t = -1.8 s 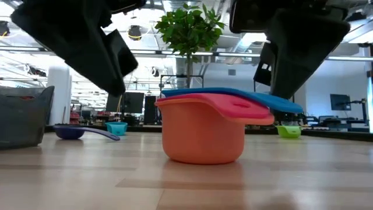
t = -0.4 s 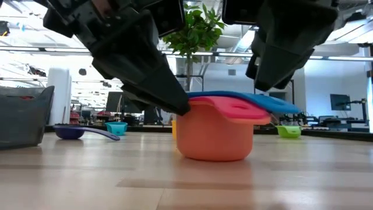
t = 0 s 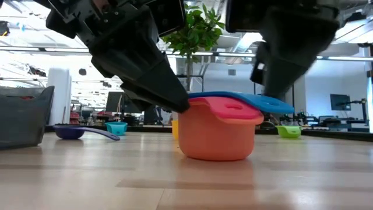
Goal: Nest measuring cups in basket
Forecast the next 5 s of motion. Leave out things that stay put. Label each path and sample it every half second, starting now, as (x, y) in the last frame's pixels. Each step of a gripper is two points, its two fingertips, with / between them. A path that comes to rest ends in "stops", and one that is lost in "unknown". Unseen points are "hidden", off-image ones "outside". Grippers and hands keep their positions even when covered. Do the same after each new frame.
yellow measuring cup: (186, 130) (186, 130) (186, 130) (186, 130) (186, 130) (185, 130) (182, 130) (185, 123) (204, 89) (212, 68) (221, 57)
robot's left gripper: (185, 104)/(182, 97) (193, 100)/(191, 93) (190, 101)/(188, 94) (171, 85)/(168, 79) (182, 79)/(183, 77) (179, 103)/(185, 101) (174, 127)/(180, 126) (178, 126)/(179, 126) (196, 89)/(196, 89) (219, 35)/(218, 33) (230, 52)/(229, 50)
robot's right gripper: (280, 99)/(279, 101) (268, 128)/(268, 129) (253, 95)/(252, 97) (249, 46)/(248, 49) (235, 85)/(236, 93) (258, 82)/(254, 91) (261, 83)/(257, 91) (266, 88)/(263, 94) (286, 68)/(285, 72) (304, 37)/(303, 44) (309, 39)/(308, 45)

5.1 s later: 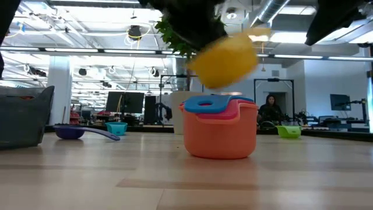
orange measuring cup: (220, 130) (220, 130) (220, 130) (220, 130) (220, 130) (220, 130) (221, 130) (223, 129) (225, 128) (227, 128) (244, 130)
pink measuring cup: (220, 122) (220, 122) (220, 122) (220, 122) (220, 122) (220, 122) (219, 124) (221, 123) (223, 121) (225, 121) (240, 122)
blue measuring cup: (218, 115) (218, 115) (218, 115) (218, 115) (219, 115) (219, 115) (216, 117) (218, 117) (222, 116) (224, 116) (238, 116)
yellow measuring cup: (225, 60) (218, 64) (214, 69) (218, 87) (222, 109) (222, 109) (220, 111) (223, 110) (225, 109) (224, 110) (237, 110)
robot's left gripper: (229, 59)/(228, 57) (224, 66)/(222, 64) (227, 65)/(225, 63) (229, 73)/(223, 67) (202, 80)/(196, 75) (181, 79)/(168, 71) (202, 87)/(196, 82) (180, 105)/(176, 102) (173, 114)/(169, 113) (194, 103)/(193, 102) (196, 101)/(195, 100)
robot's right gripper: (310, 39)/(309, 45) (312, 38)/(310, 44) (314, 36)/(312, 43) (314, 36)/(313, 44) (302, 49)/(303, 56) (272, 59)/(272, 59) (270, 98)/(270, 99) (257, 113)/(257, 115) (253, 114)/(253, 115) (241, 112)/(241, 113) (239, 102)/(239, 103)

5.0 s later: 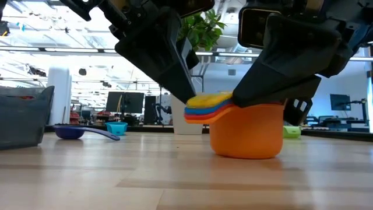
green measuring cup: (289, 131) (289, 131) (289, 131) (289, 131) (289, 131) (289, 131) (289, 131) (290, 132) (284, 127) (255, 91) (233, 63)
robot's left gripper: (196, 101)/(195, 100) (184, 103)/(183, 102) (174, 82)/(173, 81) (165, 80)/(164, 80) (154, 77)/(155, 77) (150, 82)/(151, 82) (149, 90)/(150, 90) (146, 96)/(147, 96) (145, 97)/(146, 97) (167, 76)/(168, 75) (187, 48)/(191, 44)
robot's right gripper: (239, 102)/(239, 103) (275, 82)/(275, 85) (291, 78)/(291, 81) (304, 92)/(309, 95) (289, 88)/(297, 88) (298, 106)/(305, 104) (298, 116)/(307, 114) (291, 129)/(297, 128) (288, 130)/(289, 130) (248, 89)/(249, 89) (230, 59)/(231, 59)

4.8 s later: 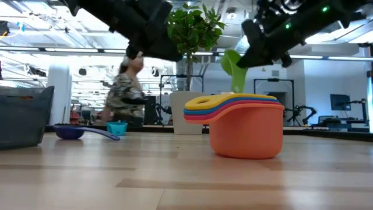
green measuring cup: (235, 67) (231, 58) (226, 49) (224, 44) (223, 44) (223, 43) (222, 41) (221, 39) (212, 31) (212, 24) (225, 45)
robot's left gripper: (180, 58)/(182, 57) (192, 44)/(195, 38) (207, 51)/(210, 43) (206, 50)/(210, 44) (208, 42)/(212, 36) (211, 44)/(212, 43) (212, 43)/(212, 43) (211, 41)/(211, 41) (204, 27)/(204, 27) outside (199, 10)/(199, 10)
robot's right gripper: (236, 67)/(236, 67) (227, 55)/(228, 57) (225, 53)/(226, 54) (232, 55)/(233, 56) (232, 54)/(233, 55) (231, 54)/(232, 55) (228, 50)/(229, 51) (227, 49)/(229, 52) (227, 5)/(232, 22) outside outside

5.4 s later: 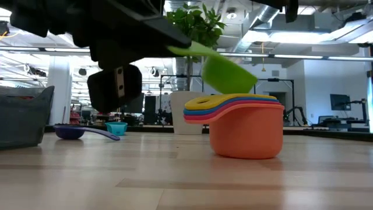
green measuring cup: (225, 71) (235, 85) (235, 105) stops
teal measuring cup: (117, 128) (117, 128) (117, 128) (117, 128) (117, 128) (115, 128) (114, 128) (115, 125) (123, 105) (153, 76) (187, 50)
robot's left gripper: (187, 45)/(187, 45) (184, 61)/(184, 57) (170, 60)/(170, 36) (157, 57)/(158, 44) (124, 89)/(127, 88) (112, 114)/(114, 114) (107, 128)/(111, 129) (114, 123)/(114, 123) (124, 101)/(124, 101) (160, 71)/(160, 71) (203, 53)/(203, 53)
robot's right gripper: outside outside outside outside/(243, 0) outside/(243, 8) outside/(243, 18) outside/(243, 19) (236, 6)/(242, 25) (238, 11)/(244, 29) (256, 30)/(261, 47) (277, 33)/(281, 53)

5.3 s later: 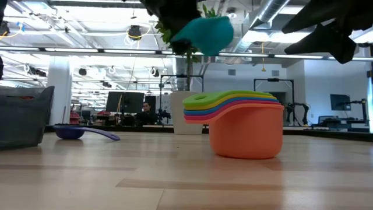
teal measuring cup: (207, 35) (221, 53) (235, 72) (233, 97) (234, 99) stops
purple measuring cup: (78, 132) (78, 132) (78, 132) (78, 132) (78, 132) (78, 132) (78, 132) (80, 132) (83, 132) (84, 130) (85, 127)
robot's left gripper: (217, 42)/(217, 41) (240, 55)/(240, 55) (242, 78)/(242, 78) (239, 83)/(240, 81) (220, 70)/(222, 58) (139, 81)/(141, 77) (75, 115)/(79, 114) (67, 125)/(69, 126) (71, 125)/(73, 125) (80, 117)/(82, 116) (81, 122)/(83, 120)
robot's right gripper: (284, 32)/(287, 53) (287, 23)/(289, 47) (287, 20)/(289, 45) (288, 20)/(289, 45) (290, 23)/(290, 47) (281, 38)/(284, 58) (268, 49)/(274, 64) (267, 52)/(272, 67) stops

